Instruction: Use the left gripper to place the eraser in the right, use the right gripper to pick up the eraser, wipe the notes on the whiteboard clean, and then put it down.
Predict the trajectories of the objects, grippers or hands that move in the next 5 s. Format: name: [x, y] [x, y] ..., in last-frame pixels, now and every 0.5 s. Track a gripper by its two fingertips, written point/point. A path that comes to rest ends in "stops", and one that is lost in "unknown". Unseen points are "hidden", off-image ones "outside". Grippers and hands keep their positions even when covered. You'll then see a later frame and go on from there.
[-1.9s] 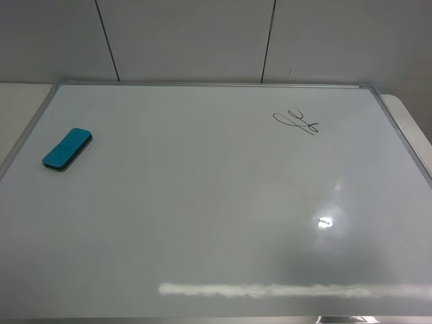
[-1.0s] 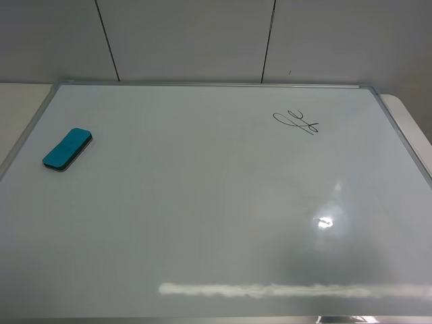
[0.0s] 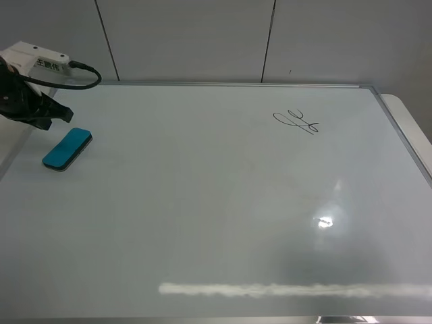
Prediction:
blue whiteboard eraser: [67, 149] [67, 149] [67, 149] [96, 150] [141, 160] [208, 173] [273, 184] [305, 187] [316, 187] stops
left gripper: [47, 130]/[32, 119] [69, 146]/[53, 136] [74, 148]/[60, 141] [100, 152]/[87, 142] [146, 162]/[133, 152] [214, 177]/[201, 166] [280, 190]/[267, 176] [311, 196]/[302, 177] [318, 198]/[313, 176] [321, 195]/[311, 168] [323, 183]/[313, 163]

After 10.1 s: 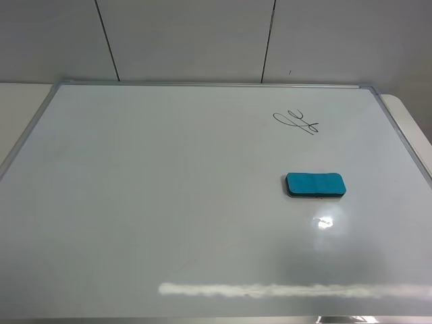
right gripper: outside outside outside [332, 193]/[333, 142] [320, 203]/[317, 155] [311, 207]/[309, 160] [308, 210]/[307, 164] [305, 206]/[303, 161] [306, 205]/[304, 161] [307, 206]/[306, 164] [306, 193]/[308, 170]

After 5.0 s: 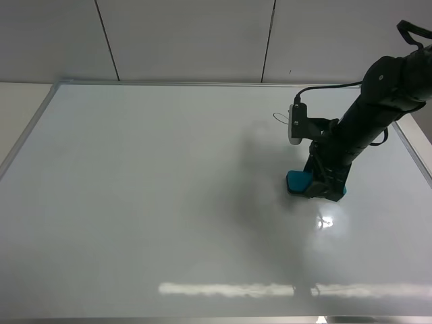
blue whiteboard eraser: [316, 184] [308, 158] [301, 126] [280, 133] [288, 126] [322, 122] [307, 120] [280, 117] [302, 115] [288, 118] [274, 130]
right gripper: [307, 196]/[308, 172] [298, 165]/[305, 146] [288, 123]/[307, 116] [267, 130]/[288, 127] [276, 124]/[298, 121] [308, 120]/[331, 118] [294, 118]/[317, 116] [267, 115]/[289, 113] [290, 113]/[311, 111] [275, 118]/[296, 113] [261, 129]/[282, 123]

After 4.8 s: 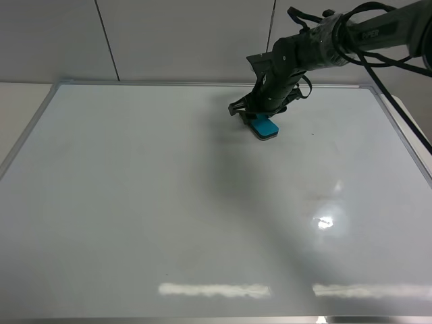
blue whiteboard eraser: [259, 123] [295, 139] [298, 140] [298, 141] [328, 148] [360, 171] [384, 190] [383, 194] stops
right gripper: [246, 124]/[267, 117] [282, 138]/[303, 132] [284, 139]/[307, 134] [284, 139]/[308, 135] [313, 145]/[338, 142] [343, 168]/[370, 165] [363, 185]/[396, 182] [352, 180]/[405, 181] [357, 151]/[417, 155] outside outside

